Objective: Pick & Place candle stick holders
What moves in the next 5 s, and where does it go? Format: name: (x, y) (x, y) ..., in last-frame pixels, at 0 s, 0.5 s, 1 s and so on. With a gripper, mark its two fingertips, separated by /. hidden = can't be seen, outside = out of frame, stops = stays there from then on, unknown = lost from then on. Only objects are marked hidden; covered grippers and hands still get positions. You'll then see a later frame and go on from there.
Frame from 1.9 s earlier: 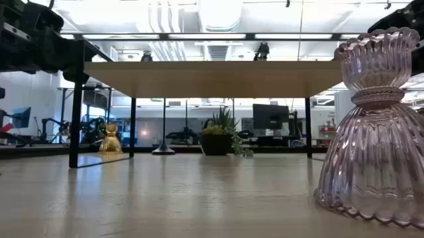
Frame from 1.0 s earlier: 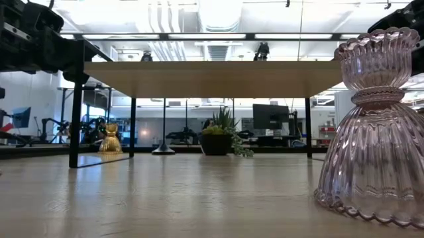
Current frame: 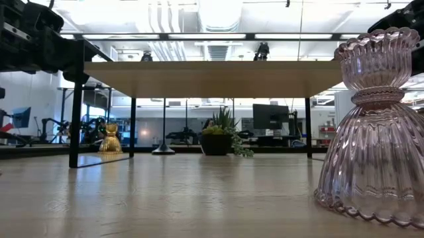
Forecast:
robot's right gripper: (338, 70)/(338, 70) (338, 70)/(338, 70) (364, 55)/(364, 55) (362, 48)/(362, 48) outside outside outside outside outside outside outside

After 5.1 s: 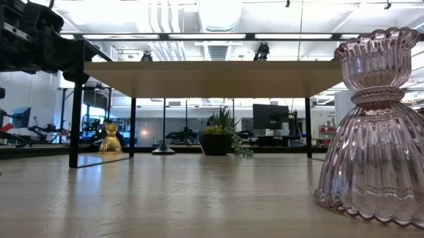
slim gold candlestick holder: hidden hidden hidden hidden (305, 12) (274, 19) (265, 28) (263, 29) (262, 30) (262, 28) (259, 30)
robot's right gripper: outside outside outside outside outside outside (258, 11)/(258, 11) (256, 13)/(256, 13) (256, 11)/(256, 12) (255, 7)/(255, 9) (247, 9)/(247, 11)

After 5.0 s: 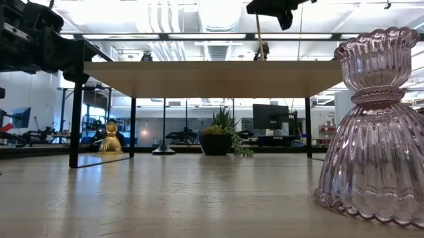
robot's left gripper: (97, 46)/(96, 45) (97, 46)/(96, 45) (97, 46)/(96, 45) (97, 46)/(96, 45) (97, 46)/(96, 45) (97, 46)/(96, 45) (97, 46)/(96, 45) (97, 46)/(96, 45) (97, 46)/(96, 45) (97, 45)/(96, 44) (81, 28)/(80, 27)
robot's right gripper: (247, 9)/(247, 11) (245, 11)/(245, 11) (243, 5)/(243, 5) (235, 8)/(235, 8) (235, 9)/(235, 9) (235, 10)/(235, 11) (235, 5)/(237, 14) (266, 4)/(266, 16) outside/(297, 9) outside (346, 6)/(346, 6)

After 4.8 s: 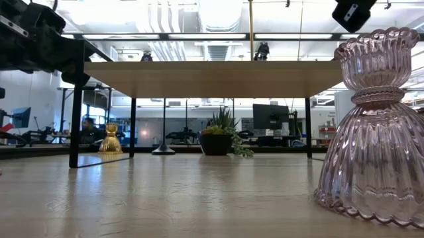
robot's left gripper: (94, 42)/(93, 41) outside outside outside outside outside outside outside outside outside outside
robot's right gripper: outside (351, 8)/(351, 8) (348, 2)/(348, 2) (350, 11)/(350, 11) (348, 14)/(348, 15) (344, 14)/(344, 14) (342, 11)/(342, 11) (338, 7)/(338, 7) stops

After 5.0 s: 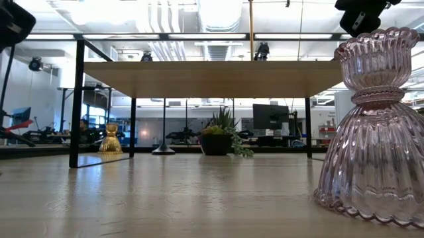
slim gold candlestick holder: hidden hidden (75, 3) (146, 11) (185, 24) (185, 30) (187, 32) stops
robot's left gripper: outside outside outside outside outside outside (197, 4)/(198, 3) (196, 7)/(197, 5) (196, 7)/(197, 4) (192, 3)/outside (172, 2)/outside
robot's right gripper: (338, 6)/(338, 7) (337, 7)/(337, 7) (335, 8)/(335, 8) (327, 9)/(327, 9) (327, 4)/(327, 4) (326, 4)/(326, 4) (325, 5)/(325, 5) (325, 5)/(325, 5) (325, 5)/(325, 5) (325, 4)/(325, 4) outside

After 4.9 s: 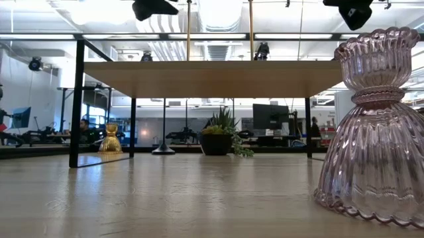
slim black candlestick holder: (164, 120) (164, 120) (164, 120) (164, 120) (164, 120) (164, 120) (163, 116) (158, 85) (146, 25) (138, 12) (154, 10)
robot's left gripper: (177, 4)/outside (145, 11)/(147, 4) (136, 43)/(143, 43) (141, 75)/(149, 76) (148, 81)/(156, 81) (159, 95)/(166, 95) (163, 97)/(166, 98) (161, 65)/(162, 65) outside outside outside
robot's right gripper: (324, 2)/(324, 2) outside outside outside outside outside outside (305, 1)/(305, 1) (306, 6)/(306, 6) outside outside

